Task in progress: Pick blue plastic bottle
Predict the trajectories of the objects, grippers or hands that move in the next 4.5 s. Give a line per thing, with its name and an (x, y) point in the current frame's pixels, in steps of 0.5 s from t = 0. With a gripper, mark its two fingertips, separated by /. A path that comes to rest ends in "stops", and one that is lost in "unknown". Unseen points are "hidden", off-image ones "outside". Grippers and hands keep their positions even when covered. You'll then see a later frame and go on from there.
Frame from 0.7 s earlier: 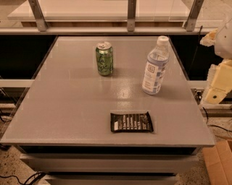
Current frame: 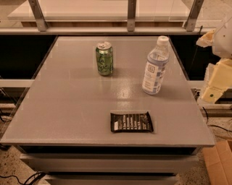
clear blue plastic bottle: (156, 67) (156, 67) (156, 67) (156, 67) (156, 67) (156, 67) (156, 67) (155, 66) (157, 61) (160, 53)
robot gripper: (200, 103)/(197, 43) (185, 99)/(181, 47) (176, 98)/(173, 50) (170, 98)/(170, 53) (166, 97)/(167, 56) (162, 96)/(165, 58) (156, 89)/(161, 62) (151, 82)/(156, 67) (153, 77)/(157, 64) (156, 71)/(161, 58)

